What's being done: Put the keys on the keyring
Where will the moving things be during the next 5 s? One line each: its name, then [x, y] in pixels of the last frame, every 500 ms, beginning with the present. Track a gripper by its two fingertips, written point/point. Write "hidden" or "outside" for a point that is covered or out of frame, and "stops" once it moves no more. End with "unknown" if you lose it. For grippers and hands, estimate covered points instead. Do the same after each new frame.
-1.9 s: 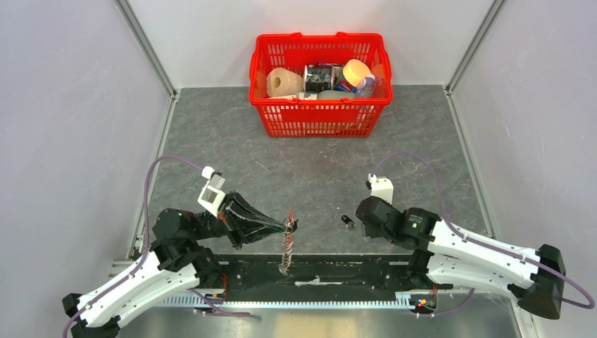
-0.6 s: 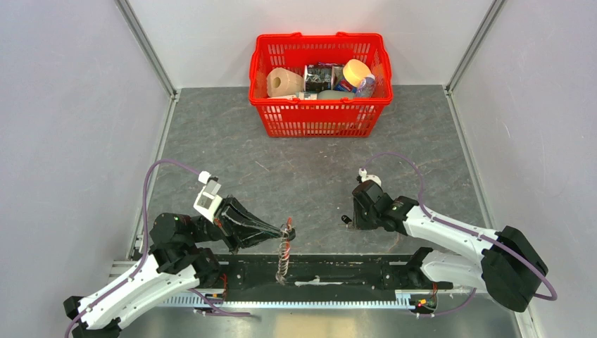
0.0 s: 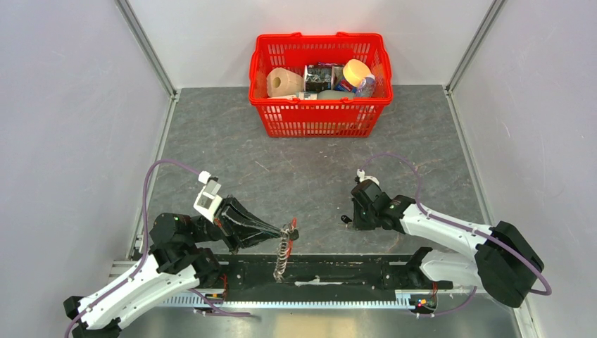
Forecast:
metal keyring holder with red handle: [285, 250] [285, 250] [285, 249] [287, 245] [290, 241] [296, 240] [297, 239] [297, 239] [298, 238] [299, 231] [300, 228]
black-headed key: [347, 221] [348, 222] [348, 224] [347, 226] [347, 228] [347, 233] [344, 240] [340, 246] [326, 233] [314, 224] [307, 215]
robot's left gripper: [281, 232]/[281, 232] [281, 232]/[281, 232] [281, 233]/[281, 233] [282, 232]/[282, 232] [289, 224]/[289, 224] [293, 222]/[293, 222] [294, 220]/[294, 220] [295, 221]/[295, 221] [296, 220]/[296, 220] [296, 211]/[296, 211] [296, 211]/[296, 211]
robot's right gripper: [354, 225]/[355, 225] [354, 225]/[354, 225] [350, 221]/[350, 221] [351, 218]/[351, 218] [349, 226]/[349, 226] [347, 228]/[347, 228] [344, 233]/[344, 233] [342, 240]/[342, 240] [326, 226]/[326, 226] [312, 217]/[312, 217] [308, 210]/[308, 210]

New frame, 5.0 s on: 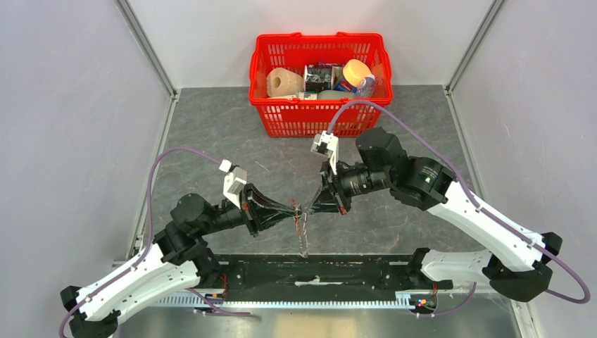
metal keyring holder with red handle: [300, 228] [299, 228] [299, 227] [295, 227] [295, 226] [294, 227] [291, 243] [287, 271] stops
black-headed key: [307, 214] [304, 215] [303, 217] [301, 217] [301, 220] [297, 220] [288, 227] [275, 240] [271, 236] stops
robot's left gripper: [296, 211]/[296, 211] [296, 210]/[296, 210] [295, 211]/[295, 211] [291, 215]/[291, 215] [291, 214]/[291, 214] [289, 214]/[289, 214] [285, 214]/[285, 214] [282, 215]/[282, 215] [274, 204]/[274, 204] [260, 203]/[263, 208] [255, 207]/[259, 212]
robot's right gripper: [308, 210]/[308, 210] [303, 211]/[303, 211] [302, 210]/[302, 210] [301, 211]/[301, 211] [298, 213]/[298, 213] [297, 214]/[297, 214] [297, 216]/[298, 213] [303, 209]/[304, 201] [307, 232]/[315, 225] [293, 247]/[303, 243] [283, 251]/[293, 248]

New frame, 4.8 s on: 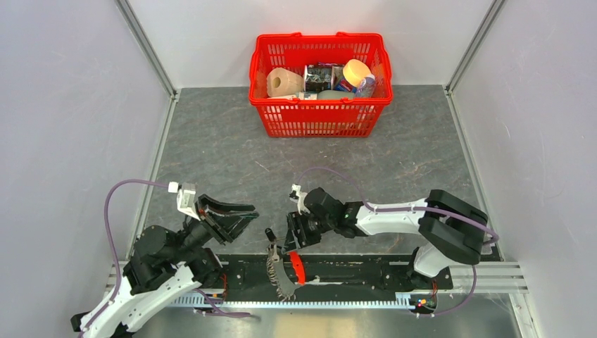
metal keyring holder with red handle: [285, 271] [285, 271] [285, 272] [284, 274] [289, 271] [295, 268] [295, 259] [295, 241] [294, 234] [297, 239] [304, 236]
black-headed key: [271, 235] [270, 235] [270, 235] [270, 236] [270, 236] [281, 240] [288, 233] [291, 230] [290, 225] [293, 208] [295, 203]
robot's left gripper: [255, 206]/[258, 211] [255, 207]/[259, 212] [255, 207]/[258, 212] [254, 207]/[257, 212] [254, 207]/[257, 212] [254, 207]/[258, 212] [254, 206]/[257, 210] [254, 205]/[257, 210] [264, 208]/[266, 213] [280, 214]/[281, 223] [281, 214]/[280, 226]
robot's right gripper: [284, 251]/[294, 247] [276, 249]/[284, 247] [274, 254]/[280, 253] [275, 257]/[275, 257] [277, 252]/[277, 252] [284, 247]/[284, 247] [293, 240]/[293, 240] [298, 234]/[298, 234] [300, 225]/[300, 225] [298, 214]/[298, 214] [299, 208]/[299, 208]

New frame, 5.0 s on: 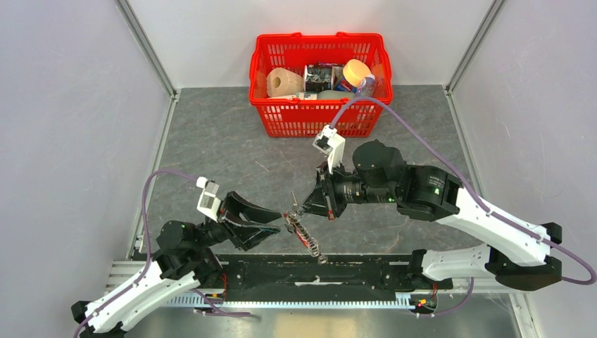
metal keyring holder with red handle: [304, 236] [300, 232] [297, 232] [295, 233] [293, 233] [290, 232] [289, 233] [289, 234] [286, 234] [285, 236] [282, 237]
robot's left gripper: [281, 214]/[280, 226] [285, 214]/[283, 227] [287, 213]/[285, 226] [288, 211]/[287, 225] [287, 208]/[287, 223] [286, 206]/[286, 221] [288, 205]/[288, 219] [290, 214]/[290, 214] [285, 215]/[285, 215] stops
robot's right gripper: [299, 208]/[299, 208] [298, 205]/[298, 205] [297, 204]/[297, 204] [294, 203]/[294, 203] [293, 204]/[293, 204] [292, 205]/[292, 205] [290, 206]/[290, 206] [290, 206]/[290, 206] [292, 205]/[292, 205] [294, 215]/[294, 215] [296, 220]/[296, 220]

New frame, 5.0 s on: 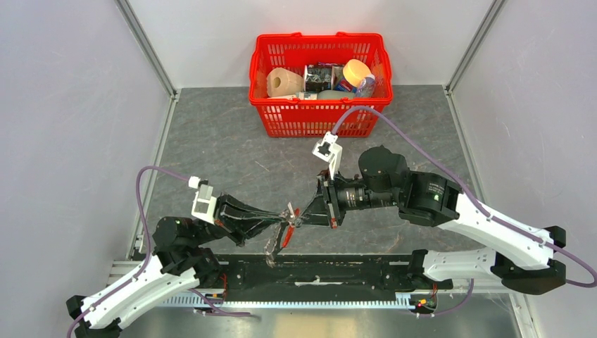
metal keyring holder with red handle: [282, 237] [283, 230] [282, 230] [281, 230] [280, 230] [279, 231] [278, 231] [277, 231] [274, 232] [285, 246] [289, 253]
black-headed key: [291, 211] [293, 217] [288, 224] [287, 223] [286, 222] [283, 222] [282, 222] [282, 221] [281, 221] [285, 233] [288, 240]
robot's left gripper: [281, 215]/[281, 215] [281, 213]/[281, 213] [279, 213]/[279, 213] [277, 212]/[277, 212] [277, 212]/[277, 212] [276, 212]/[276, 212] [275, 213]/[275, 213] [274, 212]/[274, 212] [274, 212]/[274, 213] [262, 218]/[260, 230] [283, 231]/[280, 241]
robot's right gripper: [296, 220]/[296, 220] [301, 228]/[305, 221] [294, 218]/[297, 210] [290, 219]/[292, 212] [284, 216]/[286, 209] [280, 213]/[281, 209] [279, 213]/[280, 211] [277, 213]/[277, 212] [277, 214]/[277, 214] [287, 228]/[287, 228] [292, 241]/[292, 241]

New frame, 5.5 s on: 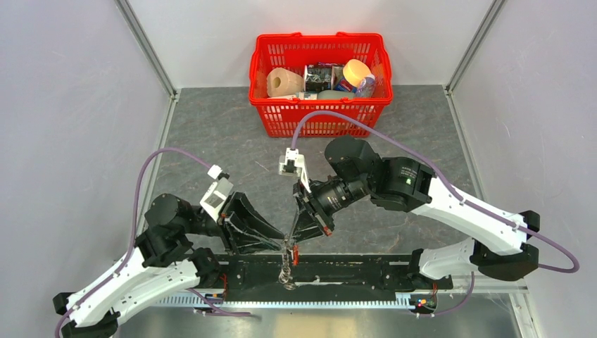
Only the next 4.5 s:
metal keyring holder with red handle: [289, 258] [281, 261] [282, 263] [280, 258] [273, 246] [269, 234] [270, 226] [267, 223] stops
black-headed key: [288, 248] [285, 251] [285, 253] [283, 249] [275, 234] [269, 222] [269, 214] [265, 211] stops
robot's left gripper: [284, 237]/[281, 245] [284, 240]/[283, 244] [286, 242]/[286, 242] [280, 240]/[280, 240] [272, 232]/[272, 232] [260, 212]/[260, 212] [262, 205]/[262, 205] [258, 202]/[258, 202] stops
robot's right gripper: [289, 242]/[289, 242] [285, 241]/[285, 241] [287, 244]/[287, 244] [286, 243]/[286, 238] [292, 229]/[291, 217] [275, 215]/[275, 207] [271, 208]/[272, 205] [269, 207]/[269, 206] stops

